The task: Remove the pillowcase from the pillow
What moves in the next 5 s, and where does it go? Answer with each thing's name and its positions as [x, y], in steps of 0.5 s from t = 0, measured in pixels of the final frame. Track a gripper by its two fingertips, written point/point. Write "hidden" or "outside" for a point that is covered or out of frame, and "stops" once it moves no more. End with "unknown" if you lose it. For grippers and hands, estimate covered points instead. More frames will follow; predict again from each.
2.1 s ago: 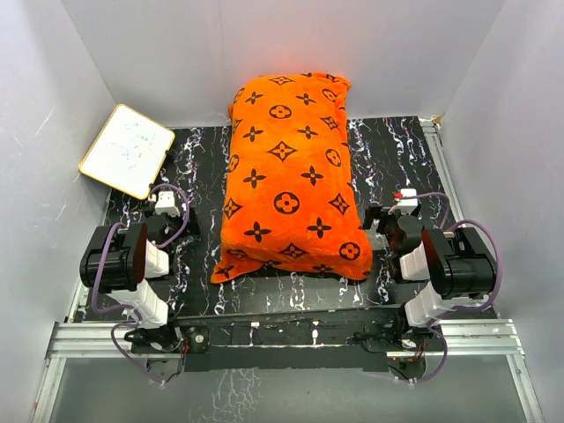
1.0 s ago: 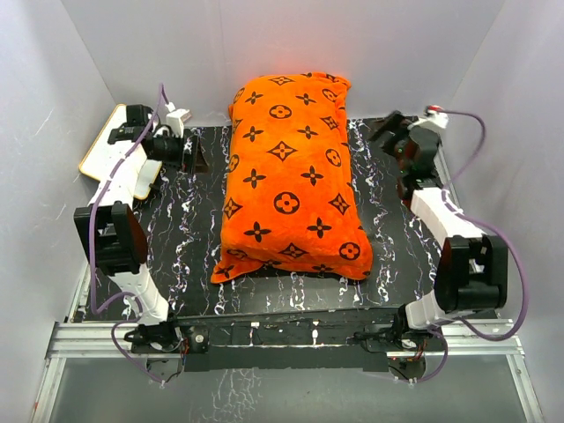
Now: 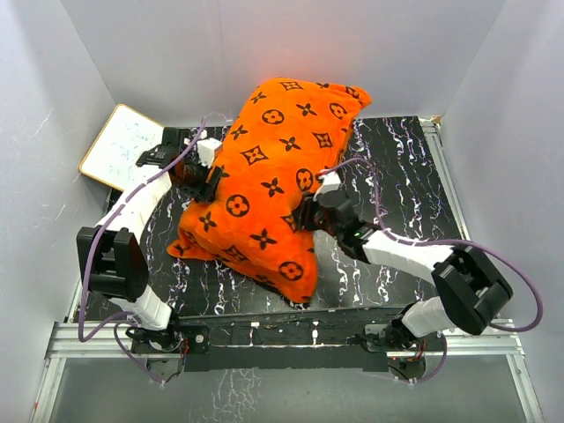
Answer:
orange patterned pillowcase: [272, 187] [283, 180] [290, 177] [297, 174] [298, 174] [298, 173] [297, 171] [289, 176] [281, 192] [281, 206] [283, 186]
robot's left gripper: [201, 192]/[217, 200] [205, 147]/[220, 154] [191, 126]/[217, 138] [182, 215]/[203, 235] [175, 218]/[196, 238] [172, 212]/[194, 232] [179, 206]/[199, 222] [187, 212]/[189, 214] [156, 159]/[159, 161] [170, 159]/[173, 161] [193, 96]/[222, 116]
robot's right gripper: [290, 214]/[297, 213] [239, 243]/[246, 240] [224, 229]/[239, 222] [263, 187]/[290, 179] [386, 186]/[415, 203] [398, 191]/[426, 211] [377, 187]/[386, 194] [378, 191]/[380, 192] [392, 167]/[394, 168] [374, 152]/[376, 154] [366, 112]/[385, 126]

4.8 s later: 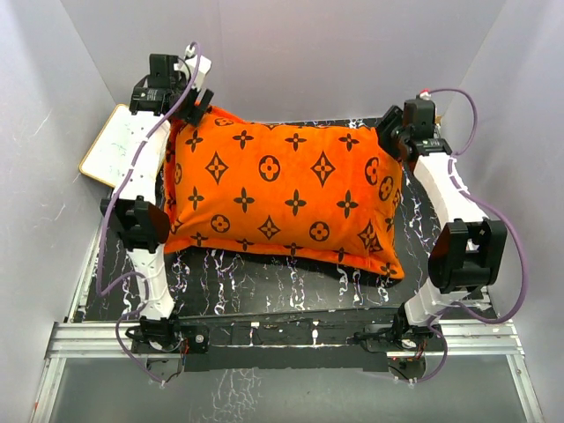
orange patterned pillowcase: [282, 192] [285, 175] [286, 166] [287, 165] [266, 169] [239, 176] stops
robot's left gripper: [176, 103]/[200, 117] [243, 132]/[264, 159] [231, 171]/[246, 192] [205, 193]/[219, 208] [212, 138]/[234, 159] [278, 147]/[296, 169] [303, 147]/[324, 168] [312, 143]/[333, 166] [296, 137]/[315, 160] [273, 130]/[288, 146] [260, 127]/[273, 139]
robot's right gripper: [365, 133]/[377, 143] [373, 114]/[395, 129] [376, 137]/[395, 150] [373, 141]/[391, 155] [325, 139]/[347, 147] [308, 171]/[330, 174] [318, 185]/[326, 188] [319, 187]/[320, 188] [320, 189]/[321, 190] [323, 191]/[323, 191] [329, 194]/[330, 195]

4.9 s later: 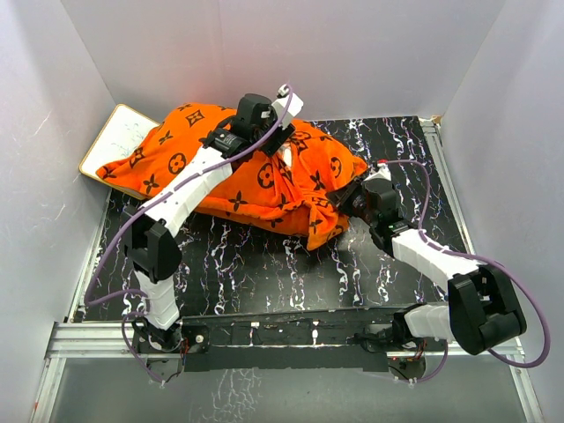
orange patterned pillowcase: [235, 174] [237, 174] [237, 175] [237, 176] [242, 175] [247, 175] [252, 180] [257, 186] [259, 194] [257, 197] [254, 199]
white pillow: [240, 172] [240, 173] [240, 174] [241, 174] hidden hidden hidden hidden [263, 194] [260, 196] [258, 197]
robot's left gripper: [261, 127]/[274, 140] [259, 146]/[269, 154] [260, 154]/[267, 158] [262, 156]/[266, 159] [258, 160]/[260, 161] [250, 162]/[252, 163] [260, 96]/[271, 105] [306, 118]/[323, 137] [306, 155]/[318, 166] [287, 164]/[288, 165] [274, 165]/[275, 166]
robot's right gripper: [328, 194]/[329, 195] [346, 175]/[352, 178] [283, 160]/[305, 161] [297, 165]/[314, 164] [341, 173]/[347, 175] [343, 163]/[344, 164] [325, 119]/[327, 119] [326, 137]/[328, 138] [350, 188]/[351, 188] [360, 194]/[367, 197] [349, 172]/[370, 180]

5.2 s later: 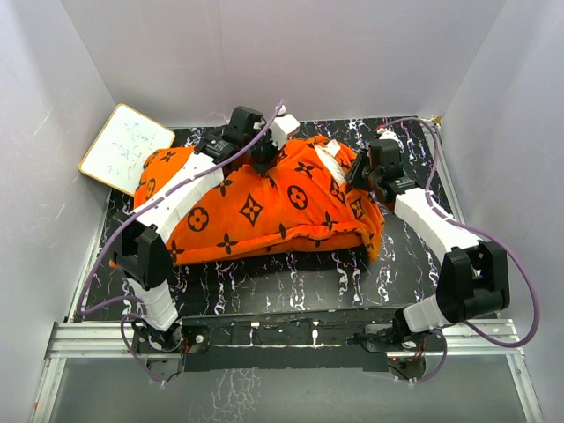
orange patterned pillowcase: [252, 200] [256, 204] [258, 199] [256, 201] [256, 200] [257, 197] [260, 187] [266, 170] [282, 144] [276, 119] [254, 94]
robot's left gripper: [274, 165]/[275, 166] [287, 128]/[290, 131] [318, 106]/[323, 115] [323, 116]/[328, 129] [323, 99]/[330, 119] [331, 108]/[331, 112] [317, 74]/[318, 76] [308, 45]/[308, 47] [296, 16]/[297, 18] [318, 31]/[319, 33] [265, 65]/[267, 67]
robot's right gripper: [347, 175]/[353, 177] [345, 135]/[347, 135] [336, 125]/[337, 125] [331, 117]/[332, 117] [328, 114]/[329, 114] [324, 108]/[326, 108] [356, 85]/[368, 82] [284, 173]/[290, 168] [265, 188]/[273, 181] [293, 138]/[308, 138] [299, 138]/[316, 138]

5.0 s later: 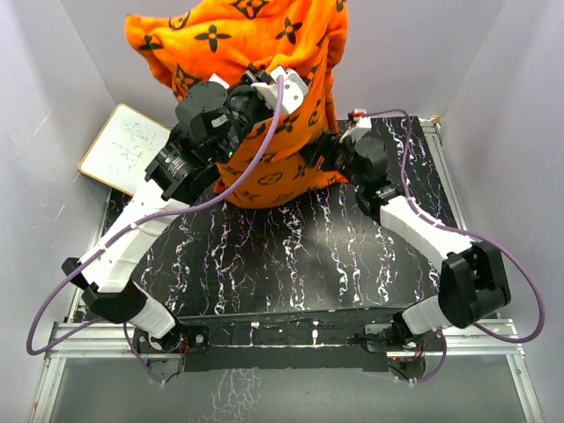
orange patterned pillowcase: [253, 93] [266, 101] [269, 102] [270, 103] [272, 107] [271, 109] [269, 112] [277, 113] [279, 110] [274, 104] [264, 103]
white pillow: hidden [273, 116] [274, 118] [276, 120] [279, 122] [279, 126] [279, 129] [283, 130] [283, 126] [279, 119] [270, 117]
robot's left gripper: [264, 72]/[266, 75] [278, 90]/[280, 92] [281, 92]/[283, 93] [282, 91]/[284, 93] [277, 87]/[279, 89] [277, 78]/[279, 80] [275, 96]/[277, 98] [280, 95]/[282, 97] [284, 89]/[286, 91] [279, 88]/[281, 90] [279, 96]/[281, 98]
robot's right gripper: [298, 145]/[315, 145] [321, 114]/[340, 117] [295, 102]/[313, 106] [311, 114]/[317, 115] [320, 123]/[321, 123] [341, 143]/[342, 143] [353, 128]/[377, 127] [345, 127]/[371, 108] [290, 146]/[310, 119] [273, 129]/[298, 101] [258, 114]/[277, 92]

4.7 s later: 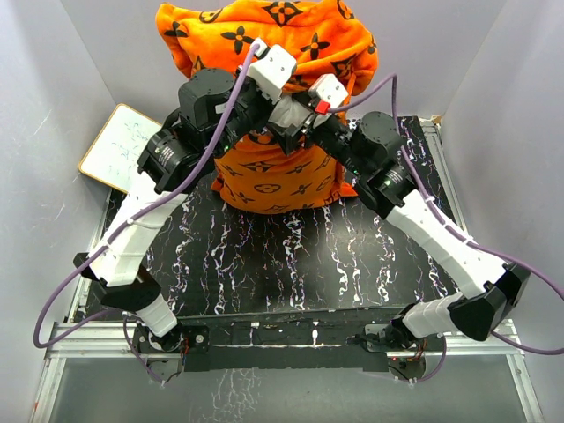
orange patterned pillowcase: [271, 101] [260, 107] [253, 119] [254, 132] [264, 135] [267, 148] [267, 150] [266, 147] [255, 147] [255, 154] [252, 129]
white pillow: [277, 115] [267, 122] [257, 136] [258, 149] [268, 156] [264, 171] [262, 174] [260, 172] [248, 172] [245, 179] [250, 146]
robot's left gripper: [276, 92]/[278, 93] [278, 94]/[280, 96] [262, 81]/[264, 83] [275, 86]/[277, 88] [280, 81]/[282, 83] [280, 133]/[281, 135] [278, 141]/[280, 142] [280, 144]/[282, 145] [273, 146]/[274, 148] [274, 145]/[275, 146] [268, 106]/[269, 107]
robot's right gripper: [264, 120]/[290, 92] [259, 104]/[262, 101] [238, 142]/[239, 140] [248, 186]/[249, 184] [266, 202]/[268, 201] [274, 225]/[276, 222] [264, 205]/[279, 176] [267, 183]/[283, 150] [254, 170]/[255, 168] [247, 190]/[248, 187] [253, 222]/[254, 220]

